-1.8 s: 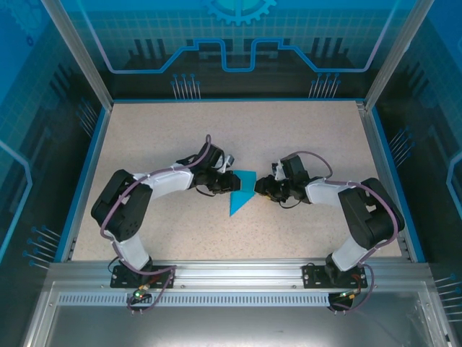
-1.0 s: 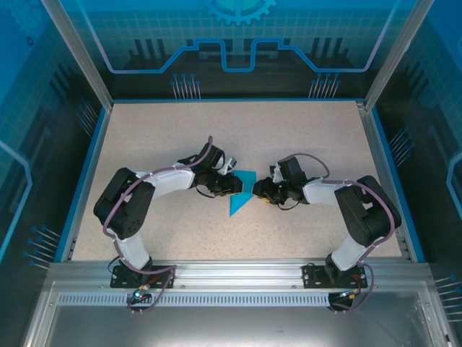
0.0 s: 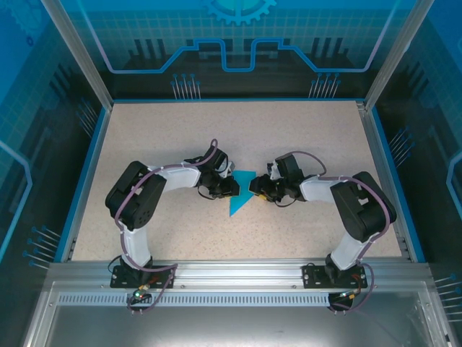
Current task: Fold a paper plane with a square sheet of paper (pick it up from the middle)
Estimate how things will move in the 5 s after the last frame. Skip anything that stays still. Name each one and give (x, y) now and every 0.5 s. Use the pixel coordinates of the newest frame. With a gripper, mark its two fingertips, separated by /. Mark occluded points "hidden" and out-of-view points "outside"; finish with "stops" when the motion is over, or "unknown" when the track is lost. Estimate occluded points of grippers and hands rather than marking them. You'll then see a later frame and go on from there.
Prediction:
robot's left gripper: (234, 195)/(238, 195) (234, 195)/(238, 194) (231, 191)/(237, 190) (229, 202)/(236, 203) (230, 208)/(240, 210) (229, 209)/(240, 213) (230, 208)/(239, 211) (230, 208)/(234, 209) (230, 208)/(233, 209) (227, 207)/(235, 210) (219, 207)/(234, 211)
robot's right gripper: (249, 189)/(256, 194) (247, 188)/(252, 192) (244, 191)/(247, 193) (245, 194)/(245, 194) (243, 195)/(244, 195) (243, 194)/(244, 195) (243, 192)/(245, 194) stops

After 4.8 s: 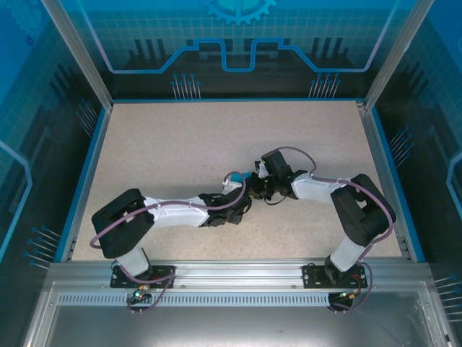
robot's left gripper: (224, 207)/(237, 210) (200, 197)/(215, 196) (215, 202)/(228, 202) (232, 206)/(245, 210) (229, 207)/(239, 209) (229, 207)/(237, 210) (230, 208)/(235, 210) (231, 208)/(234, 209) (230, 208)/(234, 209) (231, 209)/(231, 209) (231, 206)/(231, 206)
robot's right gripper: (241, 191)/(243, 192) (240, 192)/(244, 194) (241, 193)/(244, 194) (243, 194)/(244, 195) (241, 194)/(243, 195) (241, 193)/(243, 194) (241, 193)/(243, 194) (241, 193)/(243, 194) (241, 193)/(243, 194) (240, 192)/(244, 194) (251, 183)/(257, 186)

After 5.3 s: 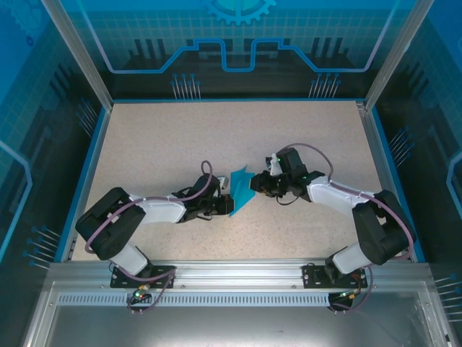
robot's right gripper: (250, 187)/(254, 189) (234, 190)/(236, 191) (232, 191)/(234, 192) (234, 191)/(235, 192) (234, 188)/(236, 189) (232, 187)/(233, 188) (231, 189)/(233, 190) (231, 187)/(234, 188) (232, 185)/(234, 187) (231, 188)/(233, 190) (231, 189)/(232, 190)

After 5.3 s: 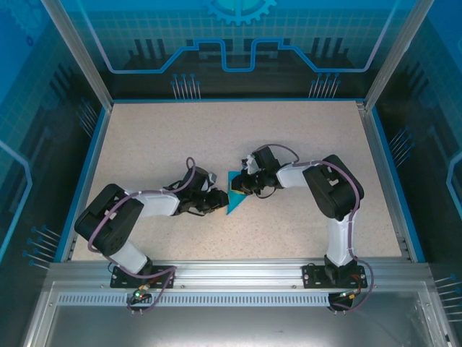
robot's left gripper: (224, 204)/(228, 202) (228, 202)/(229, 201) (228, 203)/(228, 203) (228, 203)/(228, 203) (227, 204)/(229, 203) (227, 209)/(229, 207) (229, 209)/(230, 209) (232, 211)/(233, 211) (233, 215)/(234, 215) (227, 210)/(232, 209) (234, 205)/(237, 203)

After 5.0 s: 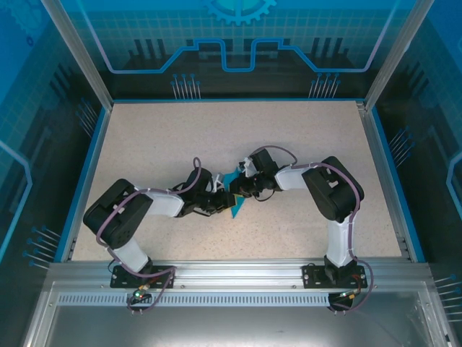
robot's left gripper: (234, 205)/(237, 203) (235, 209)/(238, 208) (237, 210)/(240, 209) (239, 214)/(242, 212) (240, 215)/(243, 213) (239, 213)/(242, 212) (239, 214)/(242, 213) (241, 217)/(244, 216) (236, 221)/(238, 220) (231, 199)/(234, 198) (239, 205)/(241, 204)

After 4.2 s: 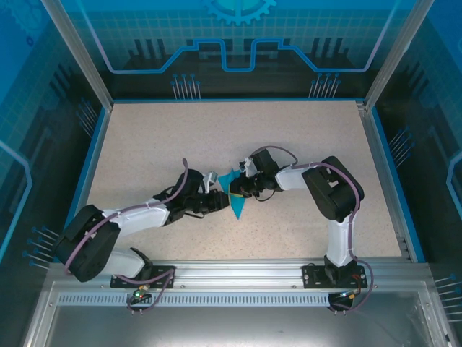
blue folded paper: (235, 189) (235, 190) (235, 190) (237, 192) (239, 196) stops
robot's left gripper: (228, 203)/(231, 202) (235, 202)/(238, 201) (237, 208)/(239, 207) (236, 210)/(239, 209) (226, 203)/(231, 202) (230, 213)/(232, 213) (230, 217)/(232, 216) stops
robot's right gripper: (229, 193)/(231, 194) (229, 193)/(231, 194) (229, 193)/(231, 194) (230, 193)/(232, 194) (232, 198)/(234, 199) (231, 198)/(233, 200) (232, 198)/(234, 200) (235, 191)/(237, 192) (234, 195)/(236, 196) (239, 188)/(241, 189) (247, 175)/(249, 176)

